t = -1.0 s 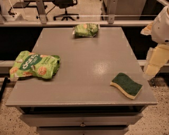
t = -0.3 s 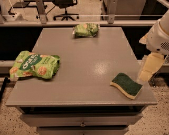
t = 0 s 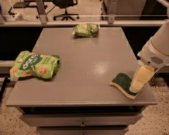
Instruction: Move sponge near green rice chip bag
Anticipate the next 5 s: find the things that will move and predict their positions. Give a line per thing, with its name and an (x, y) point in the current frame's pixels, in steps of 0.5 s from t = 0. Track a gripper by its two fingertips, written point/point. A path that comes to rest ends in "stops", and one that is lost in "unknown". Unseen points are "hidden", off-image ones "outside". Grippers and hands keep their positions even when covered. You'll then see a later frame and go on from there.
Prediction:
green and yellow sponge: (126, 86) (126, 85) (126, 84) (126, 80) (127, 73) (129, 59) (126, 54) (102, 59) (79, 66) (72, 68) (64, 70)
robot gripper with yellow fingers: (133, 91)/(138, 55) (126, 95)/(133, 68) (123, 94)/(129, 74) (122, 88)/(129, 71) (124, 80)/(129, 64) (127, 68)/(132, 51) (125, 63)/(129, 46) (102, 68)/(106, 50) (79, 75)/(83, 57) (72, 77)/(75, 59) (64, 79)/(67, 61)

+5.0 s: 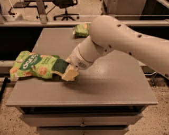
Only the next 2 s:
green and yellow sponge: (64, 70) (66, 69) (67, 69) (69, 71) (69, 71)
robot gripper with yellow fingers: (64, 79)/(67, 61) (65, 79)/(69, 61) (67, 79)/(70, 60) (74, 80)/(79, 50) (91, 73)/(97, 39)

